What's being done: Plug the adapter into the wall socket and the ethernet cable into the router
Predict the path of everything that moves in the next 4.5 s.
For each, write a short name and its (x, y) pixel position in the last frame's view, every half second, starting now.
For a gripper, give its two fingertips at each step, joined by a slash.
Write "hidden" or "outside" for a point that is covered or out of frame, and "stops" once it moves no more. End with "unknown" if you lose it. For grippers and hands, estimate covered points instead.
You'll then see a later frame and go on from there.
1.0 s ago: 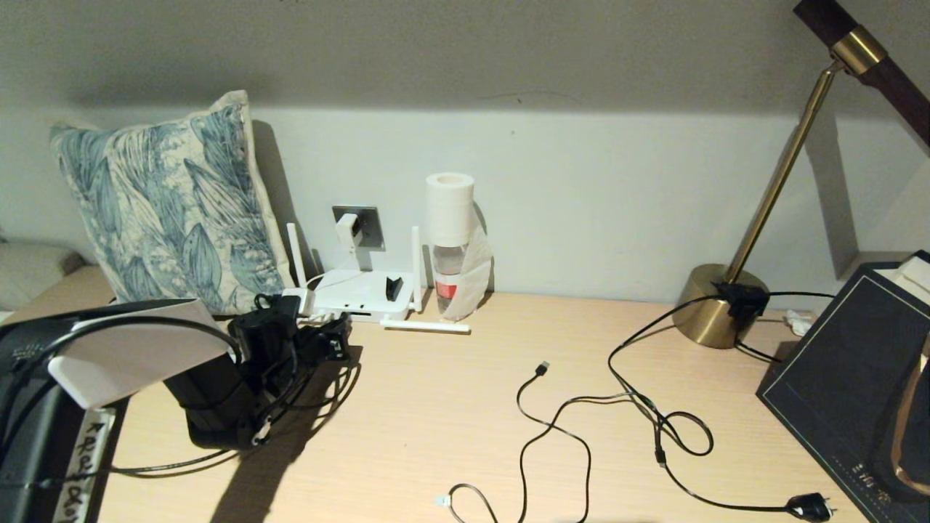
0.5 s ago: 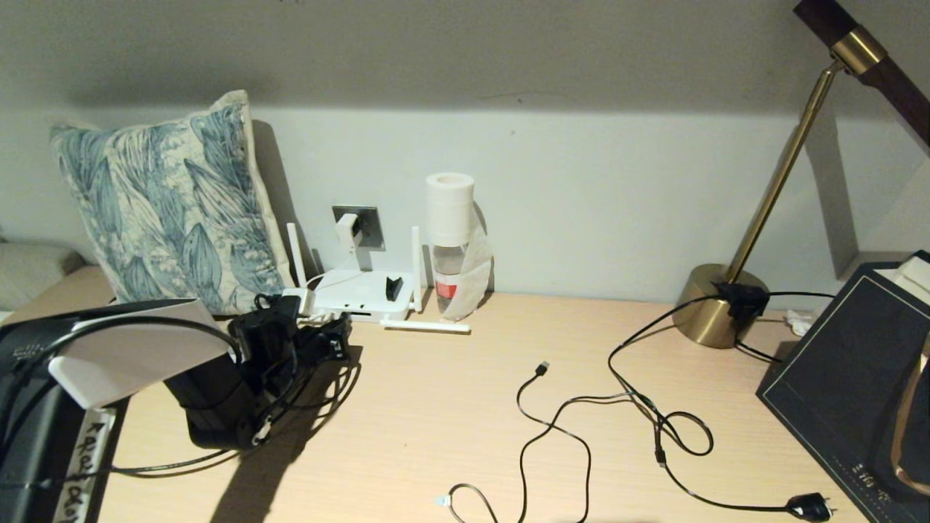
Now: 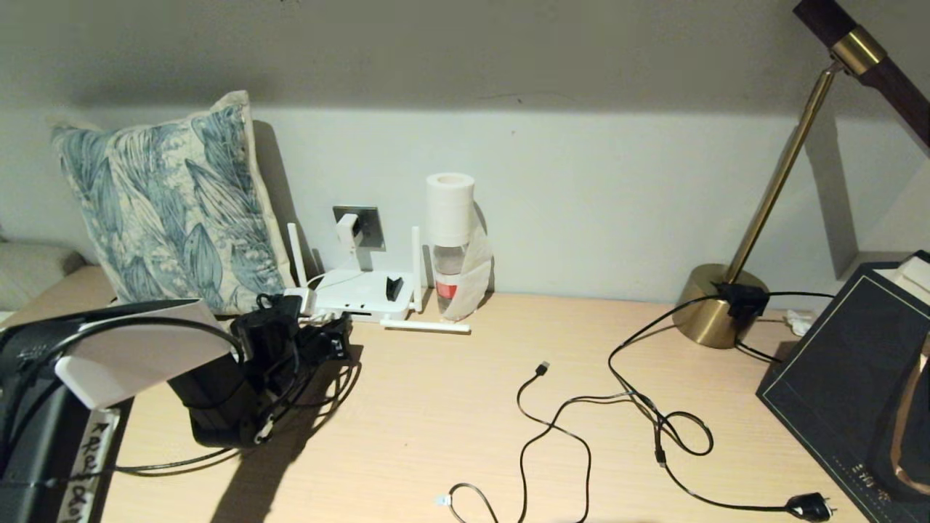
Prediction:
robot's left gripper: (344, 326)/(346, 326) (345, 325)/(347, 326) (346, 323)/(347, 324) (347, 322)/(349, 322) (338, 319)/(362, 321) (304, 319)/(347, 324) (203, 253)/(205, 254) outside outside outside

